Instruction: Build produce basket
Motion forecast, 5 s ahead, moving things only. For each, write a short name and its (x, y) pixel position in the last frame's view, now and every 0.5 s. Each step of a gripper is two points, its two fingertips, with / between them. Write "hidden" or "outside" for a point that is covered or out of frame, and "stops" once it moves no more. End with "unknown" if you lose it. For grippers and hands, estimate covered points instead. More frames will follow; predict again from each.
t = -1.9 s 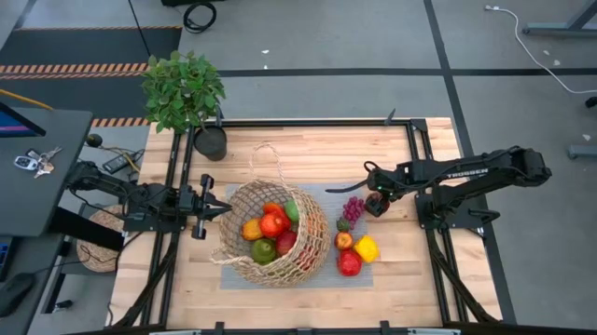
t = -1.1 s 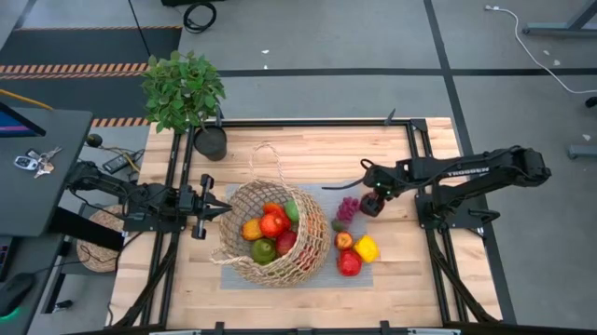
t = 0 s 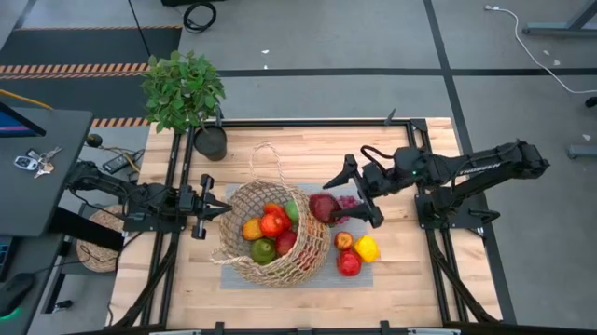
dark red apple: (324, 207) (393, 213) stops
red pomegranate: (349, 263) (349, 275) (343, 272) (345, 281) (353, 291) (361, 302) (369, 303) (376, 296) (371, 289) (357, 265) (343, 221)
small red-yellow apple: (343, 241) (356, 231) (368, 226) (368, 218) (372, 213) stops
right gripper: (323, 188)/(331, 214) (346, 191)/(343, 211) (367, 218)/(363, 238) (367, 226)/(366, 248) (361, 251)/(359, 271) (354, 285)/(360, 301) (352, 299)/(368, 315) (357, 291)/(374, 308) (353, 283)/(367, 302) (339, 257)/(348, 280) (329, 209)/(329, 236)

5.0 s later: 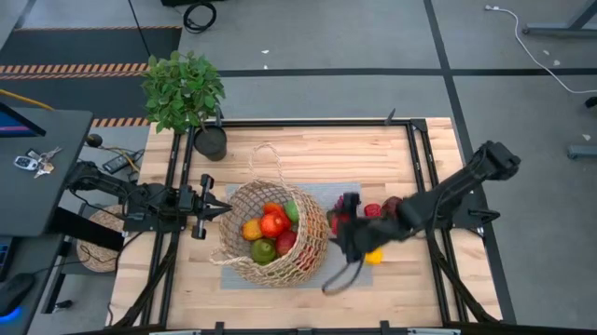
red pomegranate: (343, 223) (338, 186) (337, 176) (336, 169) (334, 151) (337, 136) (335, 138) (332, 140) (329, 145) (323, 164) (321, 153)
right gripper: (329, 212)/(330, 239) (322, 169)/(319, 196) (318, 159)/(321, 188) (317, 153)/(322, 181) (317, 133)/(318, 160) (321, 117)/(320, 140) (318, 126)/(318, 154) (311, 140)/(317, 156) (307, 144)/(313, 161) (303, 168)/(309, 183) (306, 138)/(303, 168)

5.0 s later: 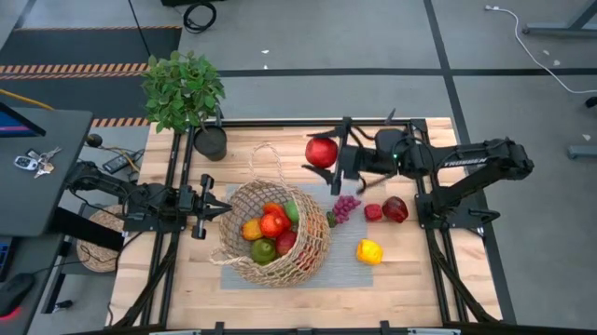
red pomegranate: (321, 152) (321, 145) (321, 147) (315, 157) (299, 173) (276, 188) (270, 205) (263, 218) (266, 225) (267, 222) (254, 218)
right gripper: (306, 136)/(302, 167) (306, 127)/(304, 144) (306, 128)/(304, 146) (298, 139)/(298, 159) (282, 157)/(284, 180) (258, 177)/(263, 201) (251, 196)/(259, 221) (243, 210)/(253, 234) (248, 219)/(261, 239) (248, 218)/(262, 237) (252, 199)/(263, 233)

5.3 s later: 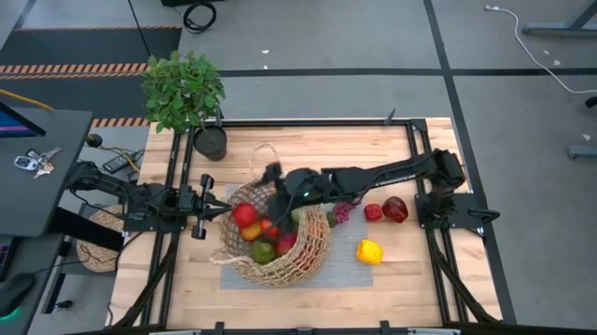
red pomegranate: (244, 215) (259, 205) stops
yellow bell pepper: (369, 251) (369, 251) (369, 251) (369, 251) (369, 251) (369, 251) (370, 251) (371, 250) (365, 241) (348, 219) (331, 206)
right gripper: (255, 185)/(263, 231) (294, 148)/(291, 178) (331, 173)/(331, 198) (351, 223)/(361, 246) (358, 236)/(366, 259) (360, 238)/(364, 262) (363, 238)/(363, 261) (364, 238)/(362, 261) (357, 228)/(355, 252) (339, 206)/(339, 233) (320, 192)/(323, 220)

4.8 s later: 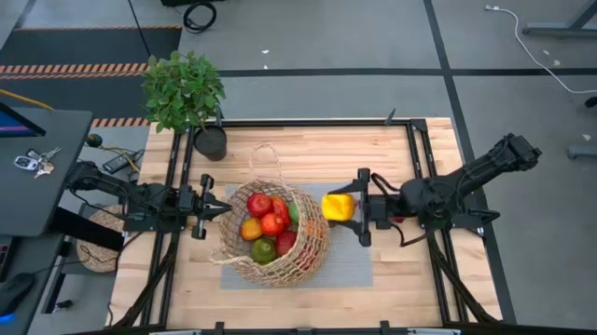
yellow bell pepper: (338, 207) (317, 207) (294, 208) (285, 218) (282, 213) (279, 206) (273, 210) (263, 220) (260, 224) (264, 226) (269, 214)
right gripper: (328, 193)/(329, 221) (306, 195)/(311, 221) (282, 199)/(290, 223) (271, 209)/(282, 233) (268, 203)/(279, 228) (266, 195)/(274, 221) (261, 199)/(268, 225) (252, 208)/(259, 235) (250, 211)/(256, 238) (255, 213)/(262, 240) (258, 202)/(265, 230)

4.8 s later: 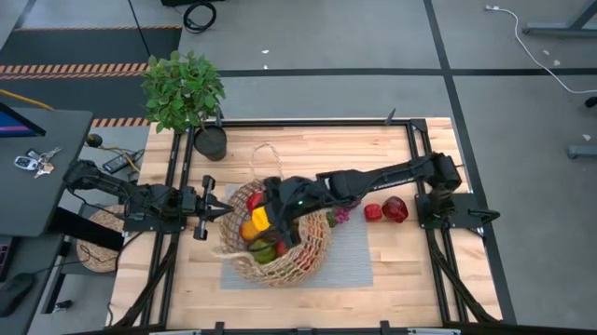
yellow bell pepper: (265, 218) (274, 209) (275, 220) (275, 231) (271, 233) (266, 234) (263, 242) (264, 244) (269, 243) (264, 235) (262, 226)
right gripper: (255, 206)/(261, 233) (263, 197)/(271, 225) (263, 209)/(272, 235) (263, 220)/(273, 246) (259, 222)/(269, 248) (252, 223)/(262, 250) (250, 231)/(260, 257) (250, 234)/(262, 260) (257, 233)/(267, 258) (253, 224)/(260, 251) (251, 214)/(257, 242)

